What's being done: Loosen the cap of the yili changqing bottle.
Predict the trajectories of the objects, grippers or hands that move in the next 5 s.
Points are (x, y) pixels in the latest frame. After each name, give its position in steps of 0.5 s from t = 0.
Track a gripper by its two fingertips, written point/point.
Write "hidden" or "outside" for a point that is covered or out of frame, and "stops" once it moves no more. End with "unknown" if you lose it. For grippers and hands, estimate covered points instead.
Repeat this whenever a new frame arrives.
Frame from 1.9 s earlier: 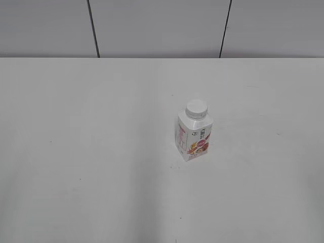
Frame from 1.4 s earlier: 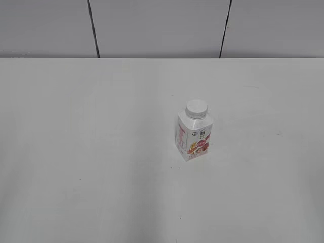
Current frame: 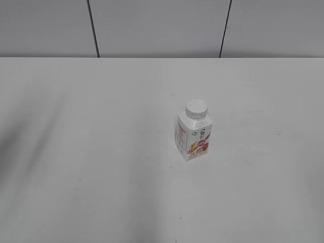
white yogurt bottle: (194, 134) (194, 134) (194, 134) (194, 134) (194, 134) (194, 134) (194, 133) (194, 133) (192, 131) (190, 126) (191, 127)
white bottle cap: (196, 108) (196, 108) (196, 108) (196, 108) (196, 108) (196, 108) (196, 108) (196, 108) (194, 105) (191, 100) (192, 102)
robot's left gripper: outside (42, 61)/(62, 71) (108, 113)/(117, 128) (136, 112)/(141, 129) (165, 116)/(170, 136) (184, 118)/(190, 137) (190, 121)/(198, 140) (197, 122)/(205, 141) (188, 124)/(195, 142) (188, 120)/(196, 139) (192, 121)/(199, 137)

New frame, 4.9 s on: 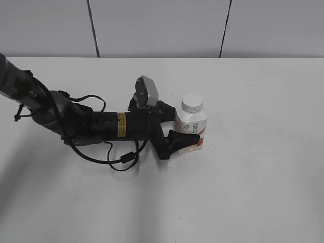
white yogurt bottle: (191, 127) (191, 127) (191, 127) (190, 129) (187, 129) (174, 127) (174, 131) stops
white bottle cap: (192, 102) (192, 102) (192, 103) (191, 104) (188, 105) (175, 103) (175, 108) stops
robot's left gripper: (191, 120)/(199, 138) (193, 122)/(199, 136) (194, 123)/(199, 136) (194, 124)/(199, 137) (192, 127)/(196, 142) (179, 123)/(181, 139) (179, 128)/(181, 143) stops
robot's right gripper: outside outside outside outside outside outside outside (314, 89)/outside (245, 59)/(276, 65) (185, 78)/(214, 83) (171, 96)/(200, 101)

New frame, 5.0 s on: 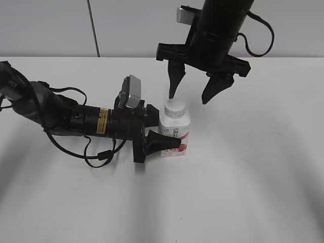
robot's right gripper: (172, 96)/(201, 101) (165, 89)/(194, 95) (168, 99)/(195, 103) (170, 103)/(192, 106) (166, 105)/(189, 108) (165, 108)/(188, 111) (167, 111)/(188, 113) (169, 114)/(186, 111) (172, 118)/(182, 108) (178, 121)/(178, 107) (181, 120)/(174, 105)

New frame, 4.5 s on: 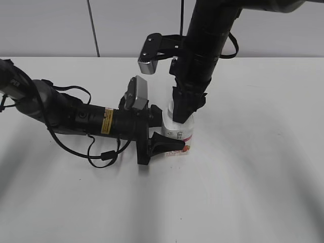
robot's right gripper: (178, 121)/(178, 107) (181, 120)/(174, 105) (178, 119)/(172, 104) (178, 119)/(171, 104) (175, 120)/(170, 100) (166, 99)/(173, 82) (168, 94)/(191, 87) (165, 101)/(191, 100) (162, 104)/(188, 103) (163, 107)/(187, 107) (167, 109)/(186, 108)

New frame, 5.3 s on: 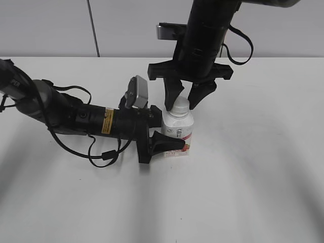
robot's right gripper: (169, 109)/(188, 107) (172, 111)/(187, 105) (175, 114)/(183, 102) (175, 115)/(177, 102) (176, 116)/(176, 102) (176, 116)/(176, 102) (173, 117)/(174, 101) (175, 118)/(177, 100) (174, 112)/(178, 94) (167, 106)/(183, 94) (163, 102)/(187, 98)

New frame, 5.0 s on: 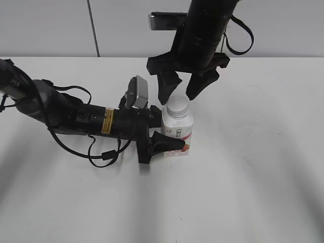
white bottle cap: (178, 105) (178, 105) (178, 105) (178, 105) (179, 105) (178, 105) (178, 105) (178, 99) (186, 88) (218, 74) (256, 98)
robot's right gripper: (163, 102)/(187, 98) (162, 100)/(188, 100) (162, 101)/(188, 101) (162, 110)/(187, 110) (166, 110)/(186, 110) (168, 113)/(183, 107) (174, 117)/(178, 104) (175, 114)/(177, 101) (177, 99)/(182, 85) (208, 83)/(222, 75) (255, 102)/(272, 99)

